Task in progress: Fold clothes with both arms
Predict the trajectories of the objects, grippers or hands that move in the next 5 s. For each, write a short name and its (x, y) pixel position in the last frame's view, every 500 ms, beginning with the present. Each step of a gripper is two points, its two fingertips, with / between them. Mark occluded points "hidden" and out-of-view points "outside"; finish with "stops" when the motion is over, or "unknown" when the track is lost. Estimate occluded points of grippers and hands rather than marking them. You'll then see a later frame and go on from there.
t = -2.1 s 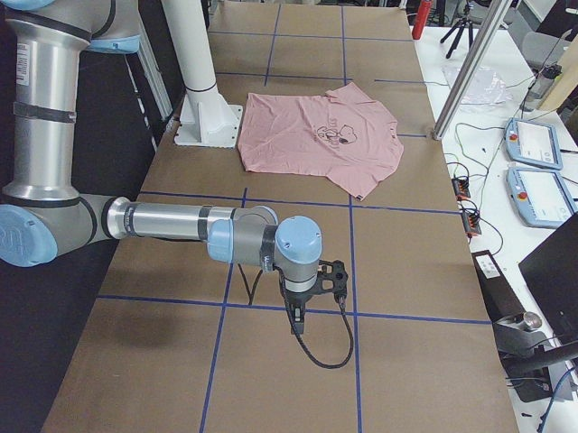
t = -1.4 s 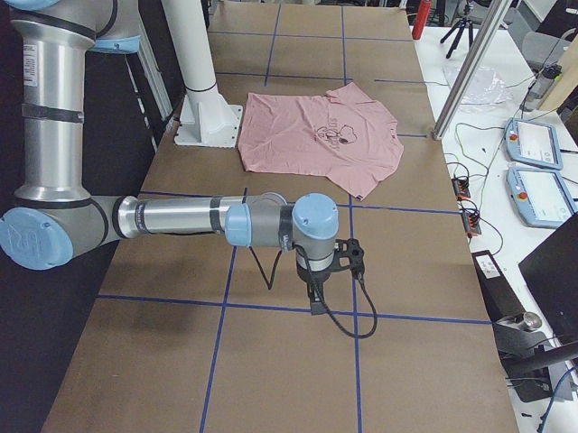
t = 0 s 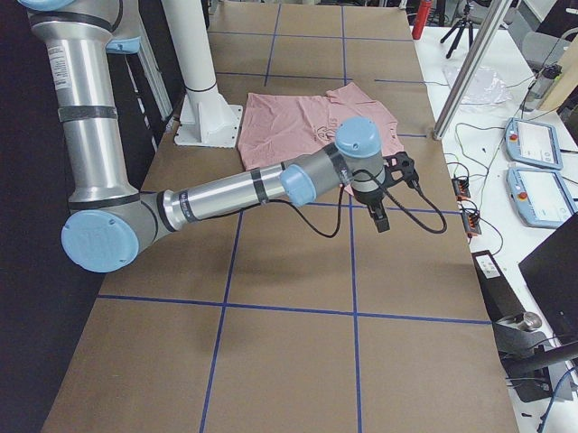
robot's left gripper: outside outside outside/(349, 1) outside/(349, 1) outside/(349, 1) outside/(349, 1) outside/(349, 1) outside/(349, 1) outside/(349, 1) outside/(349, 4) (358, 18)/(353, 26)
robot's right gripper: (373, 189)/(384, 216) (374, 168)/(382, 191) (371, 168)/(375, 187) (364, 178)/(365, 193) (362, 186)/(363, 198) (362, 190)/(362, 201) (365, 194)/(365, 195) (369, 176)/(369, 176) (360, 153)/(360, 153) (362, 142)/(362, 150) (375, 139)/(379, 154)

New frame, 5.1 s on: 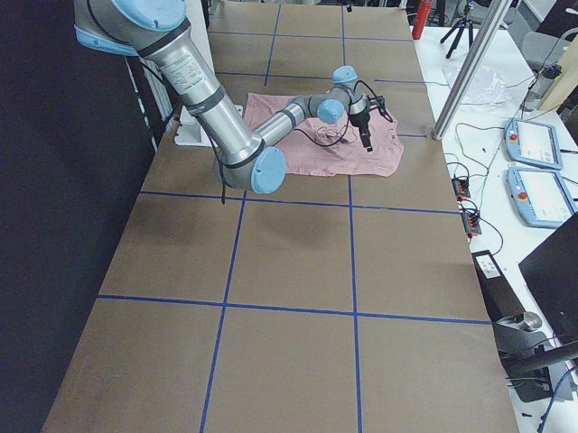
robot's left gripper: (358, 23)/(353, 30) (356, 53)/(355, 59) (354, 77)/(354, 83) (353, 83)/(354, 88) (353, 84)/(353, 88) (353, 85)/(353, 85) (352, 88)/(352, 88) (349, 102)/(349, 103) (347, 97)/(349, 107) (324, 79)/(324, 89) (290, 80)/(288, 87)
robot's right gripper: (376, 140)/(382, 156) (383, 160)/(394, 179) (382, 167)/(394, 187) (381, 168)/(393, 188) (381, 169)/(393, 189) (381, 170)/(392, 190) (381, 170)/(392, 190) (381, 168)/(392, 188) (377, 156)/(387, 177) (340, 141)/(345, 161) (288, 133)/(288, 152)

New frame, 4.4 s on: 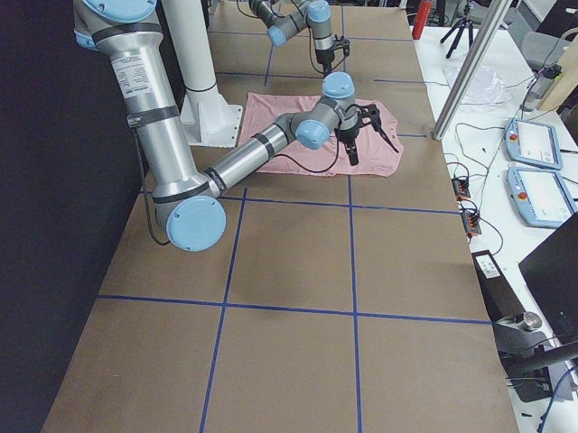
robot's left gripper: (332, 83)/(333, 93) (298, 78)/(296, 86) (270, 85)/(270, 93) (258, 90)/(258, 97) (255, 93)/(255, 99) (253, 95)/(253, 99) (252, 97)/(252, 98) (252, 97)/(252, 97) (254, 97)/(254, 97) stops
robot's right gripper: (352, 145)/(358, 165) (301, 134)/(302, 153) (263, 138)/(262, 156) (260, 137)/(258, 156) (260, 137)/(258, 156) (260, 137)/(258, 156) (260, 138)/(259, 156) (259, 144)/(256, 161) (256, 152)/(252, 166) (256, 157)/(251, 169) (253, 162)/(249, 172)

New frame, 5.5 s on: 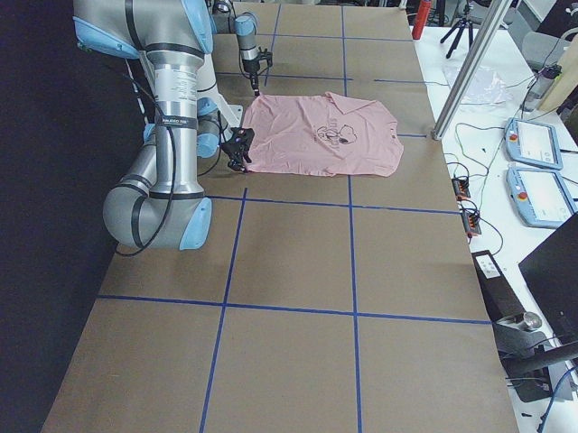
pink T-shirt: (320, 135) (320, 135) (321, 134) (322, 133) (323, 132) (324, 131) (327, 130) (334, 131) stops
robot's left gripper: (259, 96)/(259, 97) (259, 96)/(259, 96) (260, 95)/(260, 96) (263, 73)/(263, 73) (258, 43)/(258, 43) (285, 45)/(285, 45) (327, 49)/(327, 49) (352, 65)/(352, 65) (363, 80)/(363, 80) (367, 87)/(367, 87) (362, 80)/(361, 85)
robot's right gripper: (250, 163)/(246, 172) (248, 167)/(246, 171) (248, 165)/(248, 165) (247, 148)/(247, 148) (240, 126)/(239, 127) (258, 124)/(258, 124) (301, 122)/(301, 122) (337, 134)/(337, 134) (356, 153)/(356, 153) (360, 165)/(360, 165) (360, 154)/(359, 163)

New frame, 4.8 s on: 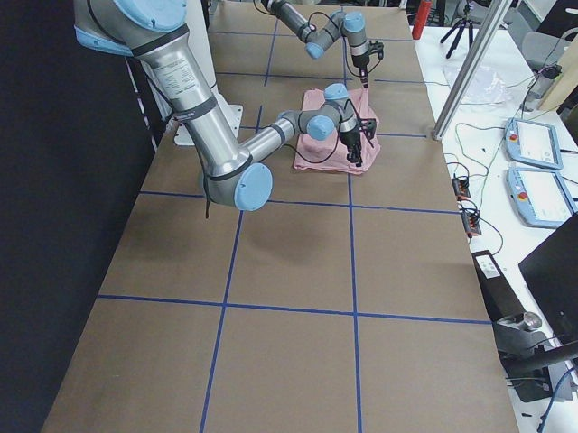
pink T-shirt: (338, 132) (338, 133) (338, 133) (338, 133) (338, 133) (337, 132) (344, 123) (352, 116) (360, 113) (369, 109) (371, 108)
robot's left gripper: (366, 87)/(366, 88) (345, 73)/(342, 81) (316, 82)/(314, 90) (309, 89)/(307, 97) (307, 95)/(306, 99) (308, 96)/(308, 96) (331, 84)/(331, 84) (373, 75)/(373, 75) (396, 73)/(396, 74) (394, 59)/(392, 68) (390, 56)/(387, 67)
robot's right gripper: (360, 161)/(359, 165) (358, 146)/(359, 162) (358, 143)/(359, 160) (358, 142)/(359, 159) (358, 143)/(359, 160) (358, 143)/(359, 160) (358, 143)/(359, 160) (358, 142)/(359, 159) (357, 138)/(358, 154) (347, 121)/(345, 137) (340, 119)/(336, 130)

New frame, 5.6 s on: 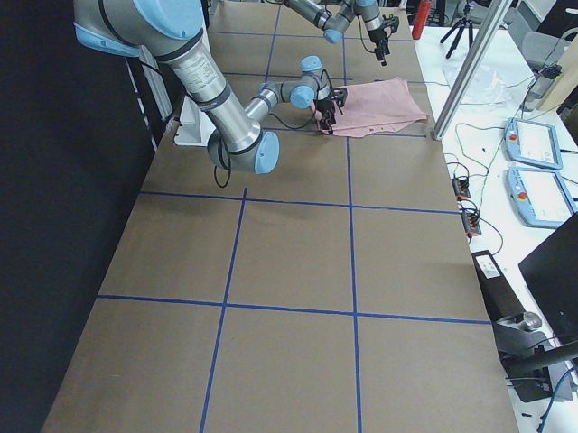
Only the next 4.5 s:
pink T-shirt: (371, 108) (371, 108) (370, 109) (357, 115) (343, 121) (334, 125) stops
robot's left gripper: (389, 56)/(385, 67) (388, 56)/(385, 67) (388, 56)/(385, 67) (388, 56)/(385, 66) (380, 61)/(378, 71) (334, 76)/(332, 83) (286, 90)/(287, 96) (277, 102)/(278, 106) stops
robot's right gripper: (334, 125)/(331, 133) (332, 127)/(330, 134) (332, 131)/(332, 131) (326, 132)/(326, 132) (295, 135)/(295, 136) (283, 135)/(283, 135) stops

